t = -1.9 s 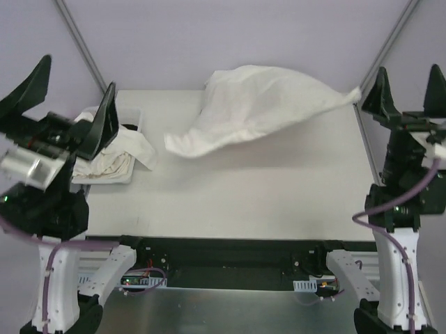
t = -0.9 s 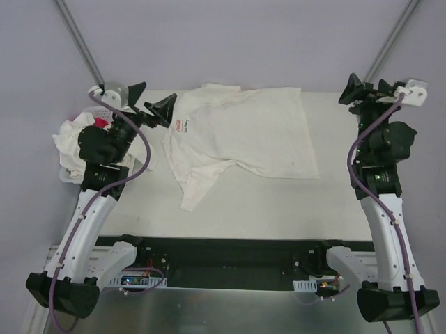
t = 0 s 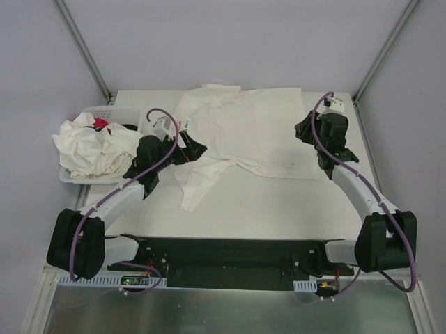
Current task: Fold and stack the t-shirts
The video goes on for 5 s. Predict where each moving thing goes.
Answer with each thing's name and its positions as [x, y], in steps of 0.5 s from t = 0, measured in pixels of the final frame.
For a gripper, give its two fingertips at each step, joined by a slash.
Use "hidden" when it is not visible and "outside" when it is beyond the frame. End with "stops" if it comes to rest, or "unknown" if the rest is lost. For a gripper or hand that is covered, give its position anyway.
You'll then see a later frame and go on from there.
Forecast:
robot's left gripper: [189, 150]/[206, 147] [188, 160]/[206, 156] [192, 166]/[210, 160] [192, 166]/[209, 160] [174, 182]/[193, 173] [168, 208]/[189, 199] [172, 209]/[194, 203] [183, 204]/[190, 201] [178, 206]/[193, 201] [176, 209]/[190, 204] [182, 206]/[191, 203]
robot's right gripper: [297, 126]/[302, 128] [282, 136]/[289, 137] [284, 133]/[290, 135] [284, 133]/[291, 135] [284, 133]/[290, 135] [284, 133]/[290, 135] stops

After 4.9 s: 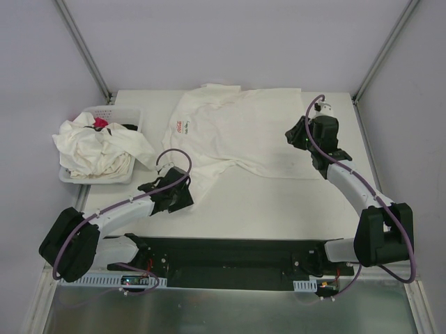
robot's left gripper: [181, 206]/[191, 202] [186, 205]/[187, 205] [186, 204]/[187, 203] [186, 202]/[186, 202] [185, 199]/[186, 199] [184, 195]/[185, 194] [183, 187]/[184, 187] [182, 185]/[183, 184] [183, 183]/[184, 183] stops
robot's right gripper: [287, 133]/[292, 135] [290, 134]/[295, 136] [291, 136]/[298, 139] [291, 136]/[299, 140] [292, 136]/[300, 140] [294, 143]/[306, 149] [309, 161]/[321, 169] [316, 171]/[327, 179] [316, 175]/[326, 182] [315, 175]/[324, 182] [315, 176]/[322, 182]

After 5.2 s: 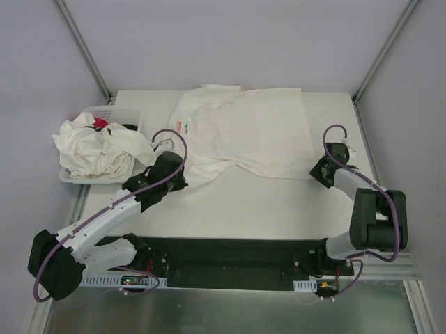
robot's left gripper: [182, 179]/[183, 179] [183, 176]/[184, 176] [180, 176]/[181, 176] [170, 169]/[171, 168] [164, 170]/[165, 170] [161, 166]/[162, 166] [161, 160]/[162, 160] [160, 153]/[161, 153] [157, 148]/[158, 147] [161, 140]/[162, 139] [159, 138]/[160, 138]
robot's right gripper: [315, 175]/[322, 180] [315, 174]/[320, 178] [317, 176]/[317, 176] [321, 171]/[321, 171] [325, 175]/[325, 175] [325, 170]/[325, 170] [325, 160]/[325, 160] [324, 156]/[324, 156] [322, 149]/[322, 149] [319, 145]/[319, 145] [319, 144]/[319, 144]

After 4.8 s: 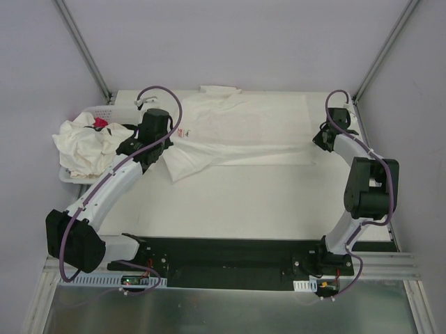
robot's left gripper: [160, 138]/[161, 138] [156, 140]/[157, 139] [155, 146]/[156, 146] [154, 148]/[155, 148] [152, 150]/[153, 149] [152, 149]/[153, 149] [155, 148]/[156, 148] [156, 146]/[157, 146] [159, 146]/[160, 146] [161, 142]/[162, 142] [165, 127]/[166, 127]
robot's right gripper: [319, 144]/[319, 144] [319, 144]/[319, 144] [318, 144]/[318, 144] [318, 144]/[318, 144] [318, 145]/[318, 145] [318, 146]/[318, 146] [316, 142]/[317, 143] [316, 139]/[321, 143] [314, 133]/[320, 137] [279, 136]/[282, 138] [279, 136]/[282, 138]

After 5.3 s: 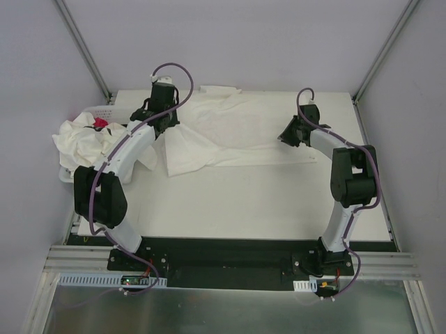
robot's left gripper: [169, 119]/[169, 119] [173, 111]/[174, 111] [176, 110]/[177, 110] [180, 110]/[182, 110] [171, 123]/[194, 122] [170, 173]/[192, 167] [179, 155]/[201, 148] [168, 135]/[191, 129] [155, 131]/[181, 125] [169, 178]/[191, 172] [175, 180]/[193, 172]
robot's right gripper: [280, 138]/[282, 140] [282, 142]/[285, 144] [285, 141]/[287, 142] [286, 140]/[288, 142] [284, 139]/[287, 142] [279, 143]/[281, 145] [266, 149]/[268, 151] [270, 154]/[272, 156] [289, 158]/[290, 160] [297, 157]/[298, 160] [296, 157]/[298, 159]

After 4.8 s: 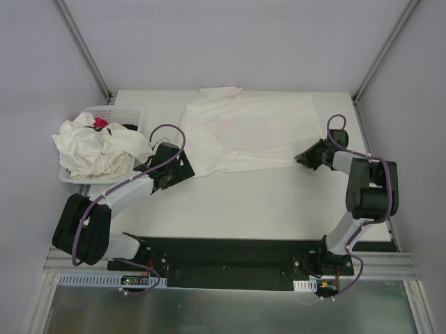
robot's left gripper: [174, 181]/[193, 173] [180, 178]/[190, 173] [183, 175]/[187, 174] [183, 170]/[184, 170] [173, 174]/[186, 170] [171, 165]/[193, 159] [206, 147]/[227, 143] [218, 153]/[237, 148] [208, 168]/[228, 163] [205, 165]/[225, 161] [202, 160]/[223, 156]
robot's right gripper: [296, 158]/[298, 160] [297, 157]/[298, 159] [298, 157]/[299, 159] [298, 157]/[299, 158] [300, 157]/[301, 159] [299, 156]/[300, 157] [273, 158]/[273, 159] [271, 156]/[272, 157] [287, 152]/[288, 153] [303, 138]/[304, 141] [314, 135]/[316, 139]

